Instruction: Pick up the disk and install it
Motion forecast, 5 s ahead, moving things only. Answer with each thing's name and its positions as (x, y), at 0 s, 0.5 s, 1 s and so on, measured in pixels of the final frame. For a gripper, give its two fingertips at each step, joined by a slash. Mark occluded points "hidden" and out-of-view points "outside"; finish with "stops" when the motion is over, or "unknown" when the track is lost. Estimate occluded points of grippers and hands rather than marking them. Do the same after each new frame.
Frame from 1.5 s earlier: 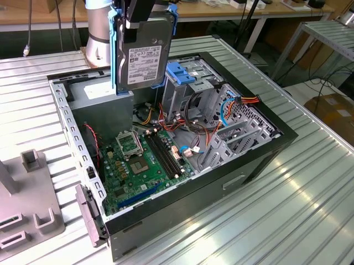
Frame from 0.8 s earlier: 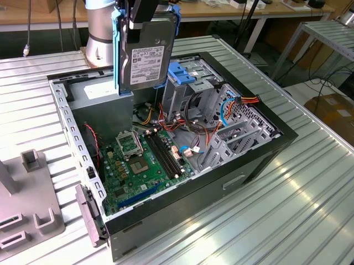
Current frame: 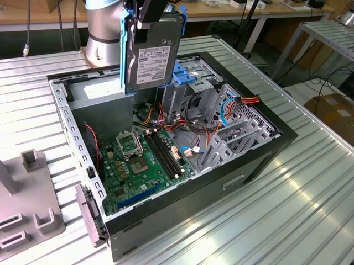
hard disk in blue caddy: (152, 50) (154, 52) (155, 53) (157, 54) (159, 56) (161, 58) (164, 60) (167, 61) (170, 62) (173, 63) (176, 64)
gripper: (134, 34)/(141, 42) (137, 36)/(144, 44) (139, 37)/(146, 45) (140, 38)/(147, 47) (142, 39)/(149, 47) (143, 40)/(150, 49) (147, 43)/(154, 52) (151, 45)/(158, 54) (154, 45)/(161, 54) (157, 45)/(164, 54) (159, 47)/(167, 56)

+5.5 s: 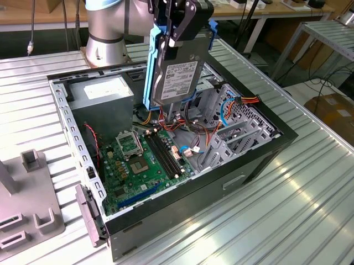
hard disk in blue caddy: (179, 66) (181, 68) (183, 69) (184, 71) (185, 69) (187, 68) (190, 68) (193, 67) (196, 66) (199, 67) (201, 68)
gripper: (162, 49)/(170, 59) (164, 51)/(172, 60) (166, 53)/(174, 63) (168, 54)/(176, 64) (168, 54)/(177, 64) (169, 52)/(177, 62) (171, 52)/(180, 61) (178, 51)/(187, 60) (181, 50)/(190, 60) (184, 51)/(193, 60) (186, 52)/(195, 61)

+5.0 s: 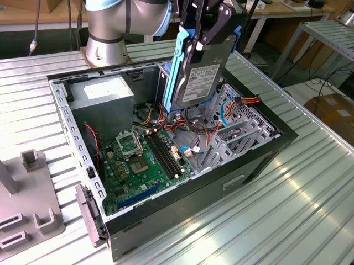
hard disk in blue caddy: (201, 68) (205, 68) (208, 68) (212, 68) (215, 69) (218, 71) (221, 73) (224, 75) (227, 77) (229, 78) (230, 79)
gripper: (186, 52)/(195, 61) (188, 53)/(196, 62) (191, 52)/(200, 62) (196, 52)/(206, 61) (200, 52)/(209, 62) (203, 55)/(213, 64) (207, 57)/(217, 67) (210, 59)/(220, 69) (213, 61)/(223, 71) (215, 62)/(225, 72) (217, 63)/(227, 73)

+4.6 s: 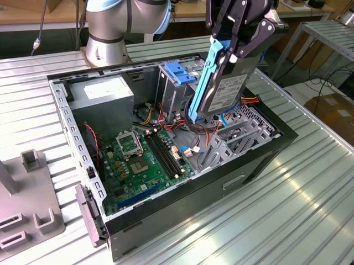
hard disk in blue caddy: (229, 78) (230, 79) (232, 81) (233, 82) (235, 83) (237, 84) (239, 85) (243, 86) (246, 87) (250, 87) (254, 87)
gripper: (215, 62)/(226, 72) (217, 64)/(227, 74) (217, 64)/(228, 74) (217, 64)/(228, 74) (219, 64)/(229, 74) (221, 66)/(232, 76) (225, 71)/(236, 81) (230, 71)/(240, 81) (233, 72)/(244, 82) (238, 72)/(248, 82) (243, 72)/(253, 81)

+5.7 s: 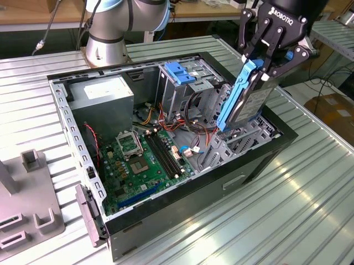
hard disk in blue caddy: (256, 93) (256, 95) (257, 98) (257, 100) (257, 101) (257, 103) stops
gripper: (245, 78)/(255, 87) (245, 81)/(255, 90) (246, 83)/(256, 92) (246, 85)/(256, 94) (246, 87)/(256, 96) (246, 89)/(256, 98) stops

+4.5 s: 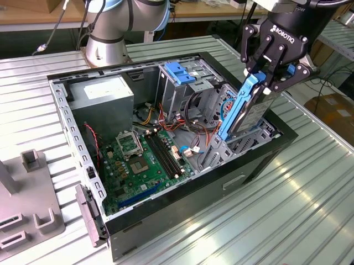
hard disk in blue caddy: (258, 104) (258, 104) (258, 106) (257, 107) (256, 109) (254, 111) (253, 113) (252, 115) (250, 118) (249, 120) (247, 122)
gripper: (247, 90)/(257, 99) (247, 90)/(257, 100) (247, 91)/(257, 101) (246, 92)/(256, 102) (245, 95)/(255, 104) (244, 97)/(253, 107) (242, 99)/(252, 109) (241, 102)/(251, 111) (240, 104)/(249, 114) (239, 106)/(248, 116) (237, 109)/(246, 118)

